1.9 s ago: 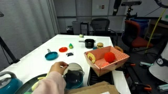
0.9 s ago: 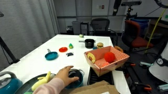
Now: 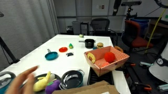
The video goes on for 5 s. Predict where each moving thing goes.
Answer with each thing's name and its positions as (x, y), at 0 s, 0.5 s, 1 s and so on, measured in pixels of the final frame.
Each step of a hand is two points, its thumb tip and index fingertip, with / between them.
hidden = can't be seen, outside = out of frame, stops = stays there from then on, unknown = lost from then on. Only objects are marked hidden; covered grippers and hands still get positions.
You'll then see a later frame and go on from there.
hand of person in navy shirt, with wristwatch on the right: outside outside outside outside outside outside outside outside (50, 7)/(49, 9) (58, 13)/(57, 15) (62, 17)/(61, 18)

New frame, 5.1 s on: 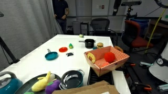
hand of person in navy shirt on the left: (56, 16)/(55, 18) (56, 21)/(54, 23) (57, 22)/(57, 24) (57, 16)/(58, 17) (57, 15)/(58, 17) (57, 15)/(58, 17) (57, 15)/(58, 17) (58, 18)/(58, 19) (61, 24)/(60, 26) (75, 22)/(74, 24) (91, 18)/(90, 20)
hand of person in navy shirt, with wristwatch on the right: (62, 17)/(62, 19) (63, 19)/(63, 20) (69, 22)/(70, 23) (68, 22)/(69, 24) (68, 22)/(69, 24) (68, 22)/(69, 24) (68, 22)/(69, 24) (69, 22)/(70, 24) (73, 22)/(73, 24) (76, 22)/(77, 23) outside

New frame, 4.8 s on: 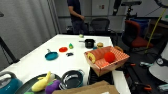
hand of person in navy shirt on the left: (85, 18)/(84, 20) (100, 18)/(99, 20) (117, 17)/(116, 19) outside (137, 21)/(136, 22) (148, 25)/(149, 27) (158, 28)/(160, 31) outside outside outside outside

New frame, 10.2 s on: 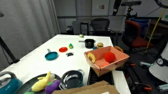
hand of person in navy shirt, with wristwatch on the right: outside outside outside outside outside outside outside outside (134, 24)/(135, 26) (117, 20)/(117, 21) (102, 21)/(103, 23)

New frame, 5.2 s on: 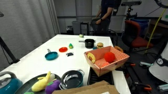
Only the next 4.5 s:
hand of person in navy shirt on the left: (96, 17)/(96, 18) (84, 22)/(84, 24) outside outside (72, 26)/(72, 29) (64, 23)/(65, 26) (63, 31)/(64, 32) (64, 33)/(64, 34) (64, 34)/(63, 36) (66, 35)/(64, 36)
hand of person in navy shirt, with wristwatch on the right: (96, 22)/(97, 24) (93, 25)/(95, 27) (70, 20)/(71, 22) (76, 23)/(77, 25) (81, 27)/(82, 28) (83, 28)/(84, 30) (84, 29)/(85, 31) (83, 29)/(84, 30) stops

